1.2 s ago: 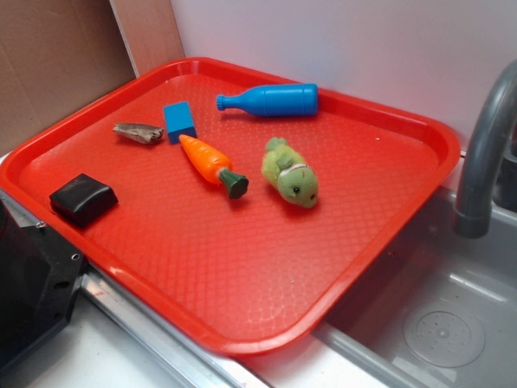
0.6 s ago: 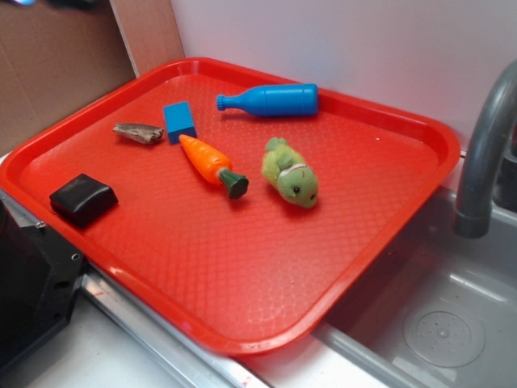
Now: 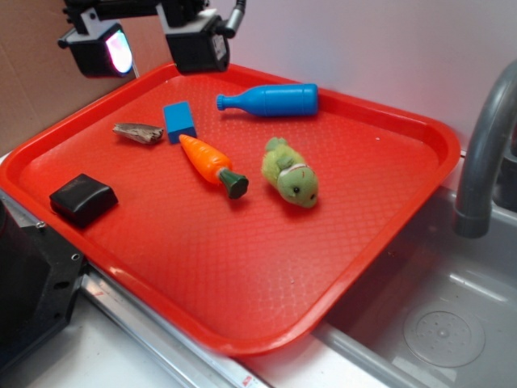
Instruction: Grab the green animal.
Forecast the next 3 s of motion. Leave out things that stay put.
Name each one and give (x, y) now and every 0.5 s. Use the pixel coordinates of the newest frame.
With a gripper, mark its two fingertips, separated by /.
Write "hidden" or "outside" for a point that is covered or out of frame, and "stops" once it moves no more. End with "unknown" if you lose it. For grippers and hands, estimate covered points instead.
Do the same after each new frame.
green plush turtle: (289, 173) (289, 173) (289, 173) (298, 173) (305, 174) (178, 73) hidden
orange toy carrot: (213, 165) (213, 165) (213, 165) (201, 168) (180, 168) (183, 171) (175, 196)
blue plastic bottle: (273, 100) (273, 100) (273, 100) (273, 100) (274, 99) (276, 97) (284, 95)
robot's right gripper: (130, 79)/(205, 75) (171, 98)/(245, 86) (246, 140)/(315, 137) (273, 188)/(339, 190) (298, 188)/(347, 192) (214, 84)/(249, 97) outside

